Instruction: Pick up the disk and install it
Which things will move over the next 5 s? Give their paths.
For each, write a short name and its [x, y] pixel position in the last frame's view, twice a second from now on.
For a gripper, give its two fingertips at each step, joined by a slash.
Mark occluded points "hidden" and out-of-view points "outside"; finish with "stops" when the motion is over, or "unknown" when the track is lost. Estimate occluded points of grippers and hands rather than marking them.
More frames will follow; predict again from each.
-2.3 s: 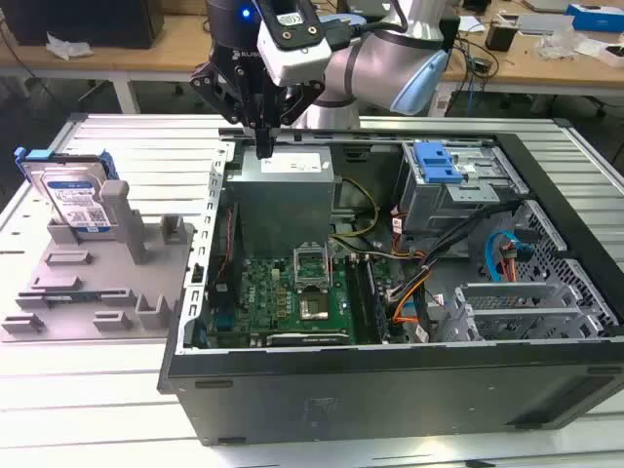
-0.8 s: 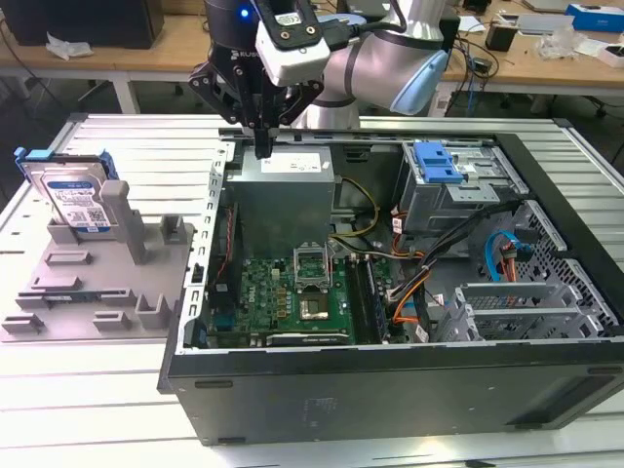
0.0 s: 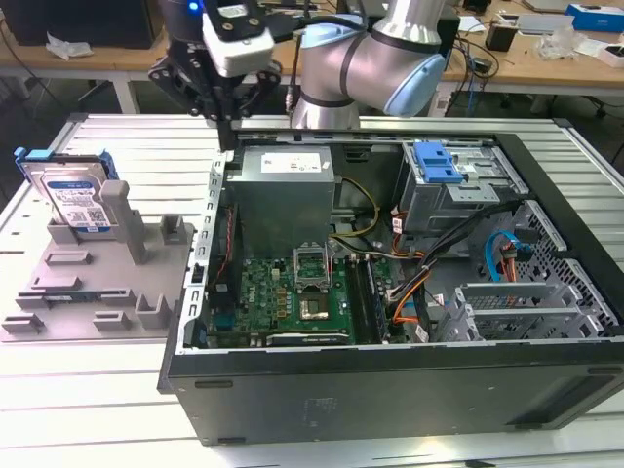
gripper: [222, 147]/[222, 147] [203, 142]/[202, 142] [173, 139]/[172, 139] [150, 139]/[149, 139] [129, 138]/[128, 138] [110, 136]/[109, 136] [95, 131]/[94, 131] [82, 128]/[82, 128] stops

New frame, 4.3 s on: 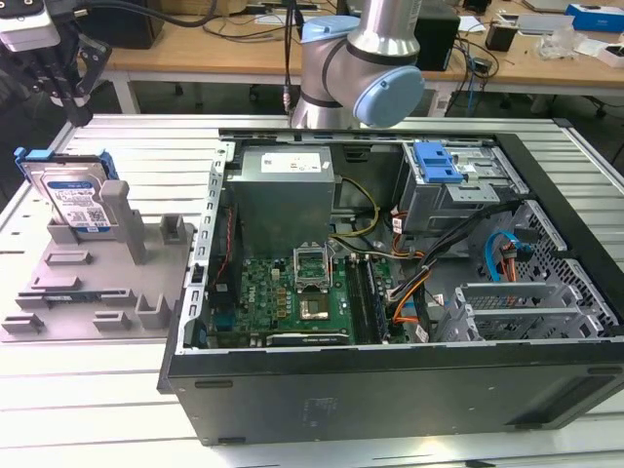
gripper: [81, 128]/[81, 128] [81, 128]/[81, 128] [80, 128]/[80, 128] [79, 128]/[78, 128] [77, 128]/[76, 128] [87, 126]/[59, 131] [89, 125]/[55, 132] stops

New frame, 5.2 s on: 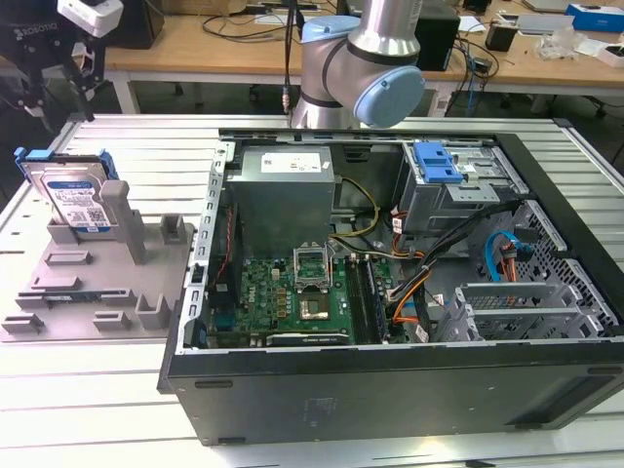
gripper: [84, 124]/[54, 137] [83, 125]/[55, 138] [81, 125]/[56, 140] [82, 126]/[60, 142] [83, 127]/[64, 144] [83, 128]/[67, 145] [82, 128]/[69, 146] [82, 127]/[70, 144] [71, 123]/[58, 140] [56, 125]/[42, 141] [49, 126]/[35, 143]

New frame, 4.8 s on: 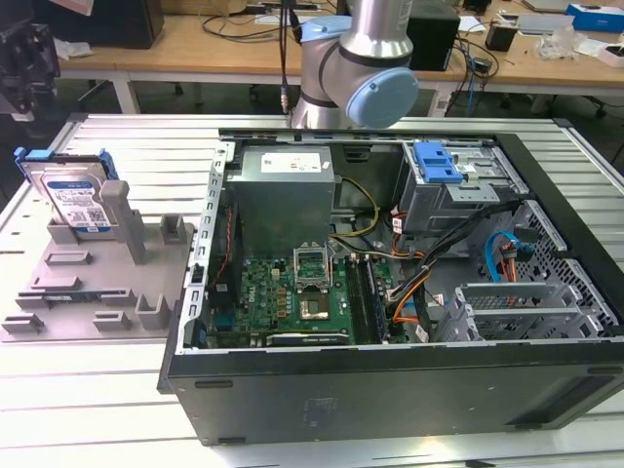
gripper: [53, 126]/[39, 142] [45, 128]/[32, 145] [45, 133]/[32, 151] [48, 139]/[35, 156] [49, 143]/[35, 160] [49, 148]/[36, 166] [48, 151]/[35, 169] stops

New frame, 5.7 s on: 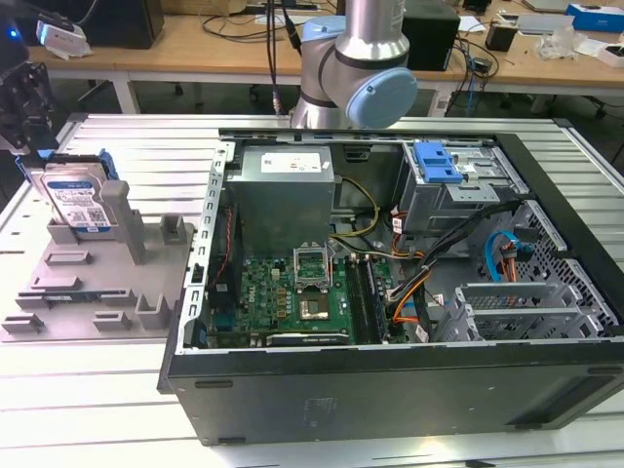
gripper: [49, 155]/[36, 173] [48, 156]/[36, 174] [51, 157]/[38, 175] [51, 159]/[39, 176] [52, 160]/[40, 178] [53, 161]/[40, 179] [54, 163]/[41, 181] [54, 165]/[42, 182] stops

